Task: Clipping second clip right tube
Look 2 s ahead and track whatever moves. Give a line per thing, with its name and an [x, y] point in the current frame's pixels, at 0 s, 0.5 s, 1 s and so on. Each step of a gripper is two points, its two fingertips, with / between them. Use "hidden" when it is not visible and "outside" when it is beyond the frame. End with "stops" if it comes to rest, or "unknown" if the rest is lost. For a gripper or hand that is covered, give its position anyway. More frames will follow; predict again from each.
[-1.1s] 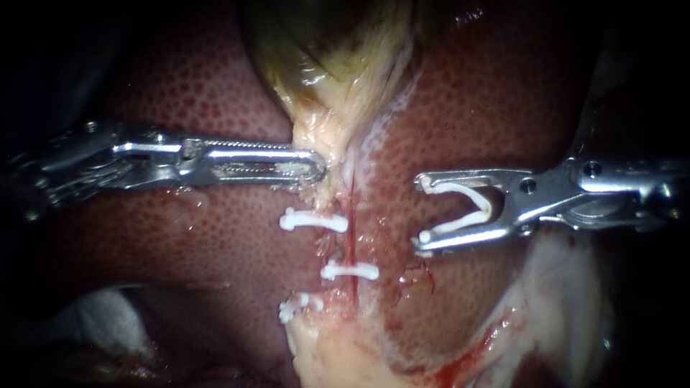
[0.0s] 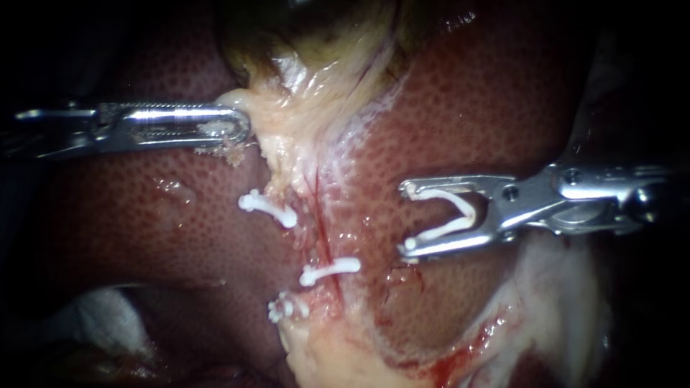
white surgical clip: [440, 214] [388, 243] [337, 272] [320, 275] [318, 273]
right gripper: [402, 188]/[401, 254] [355, 219]/[350, 278] [307, 251]/[299, 302] [290, 269]/[285, 287] [288, 270]/[286, 281]

